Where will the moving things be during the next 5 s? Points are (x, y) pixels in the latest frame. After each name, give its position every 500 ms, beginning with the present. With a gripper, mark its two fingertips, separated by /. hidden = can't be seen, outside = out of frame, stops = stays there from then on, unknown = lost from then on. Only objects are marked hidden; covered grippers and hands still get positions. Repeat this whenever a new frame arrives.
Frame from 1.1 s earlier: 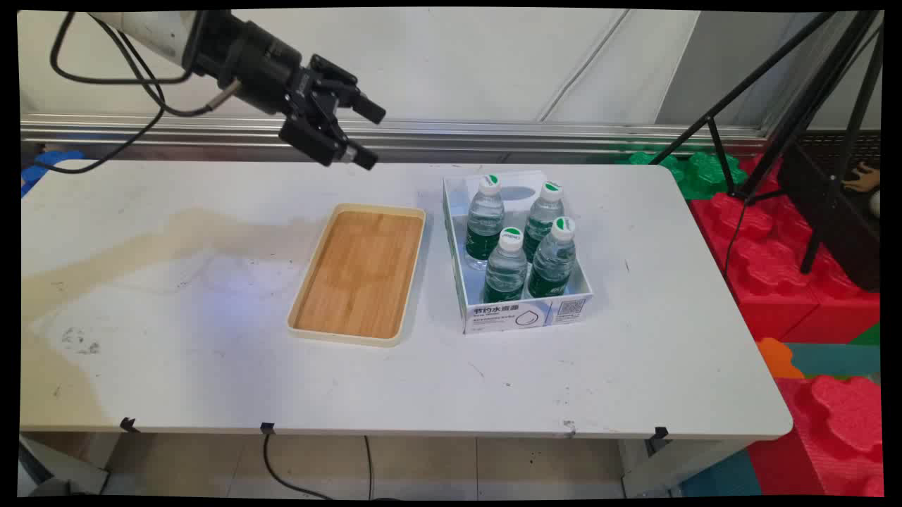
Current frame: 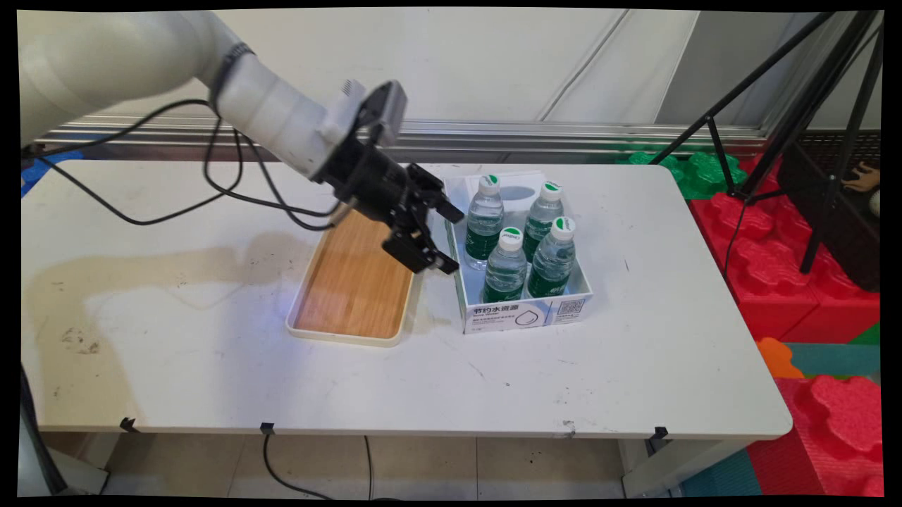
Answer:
water bottle with green label: (505, 273) (505, 273) (505, 273) (507, 267) (490, 246) (472, 224) (437, 208) (393, 208) (364, 236) (356, 268) (362, 280)
black robot gripper: (454, 268)/(459, 218) (485, 286)/(489, 236) (507, 293)/(509, 246) (509, 281)/(510, 250) (495, 258)/(497, 229) (479, 235)/(482, 206) (445, 218)/(448, 190) (400, 218)/(403, 189) (371, 246)/(374, 216) (364, 278)/(366, 248) (371, 292)/(372, 261)

